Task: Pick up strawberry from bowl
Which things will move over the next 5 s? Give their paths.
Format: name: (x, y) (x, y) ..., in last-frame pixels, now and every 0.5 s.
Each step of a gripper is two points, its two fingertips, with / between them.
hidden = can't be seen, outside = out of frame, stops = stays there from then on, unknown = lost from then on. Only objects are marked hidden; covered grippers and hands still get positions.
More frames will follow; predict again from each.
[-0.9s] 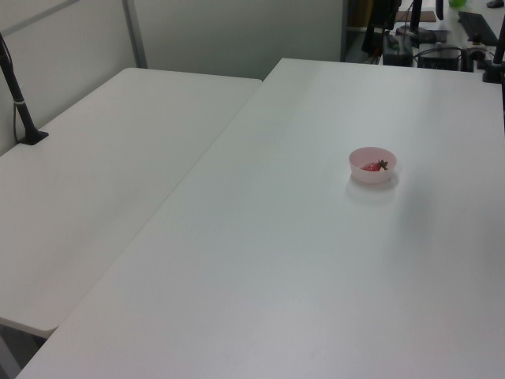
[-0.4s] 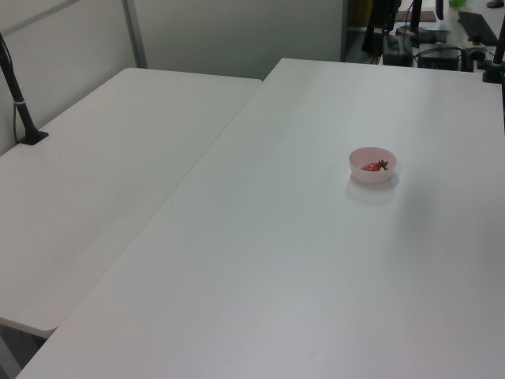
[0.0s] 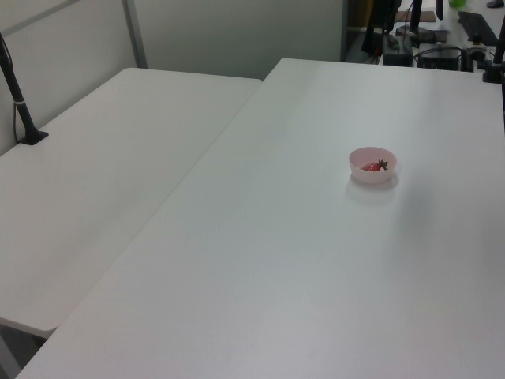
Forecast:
red toy strawberry: (373, 169) (373, 169) (373, 169) (373, 169) (373, 169) (373, 169) (371, 164) (391, 126) (418, 111) (421, 132) (419, 131)
black robot gripper: outside outside outside (371, 145)/(386, 129) (368, 165)/(381, 152) (367, 176)/(377, 164) (368, 170)/(375, 160) (391, 133)/(396, 122) (417, 118)/(421, 106) (415, 128)/(420, 116) (410, 107)/(416, 92)

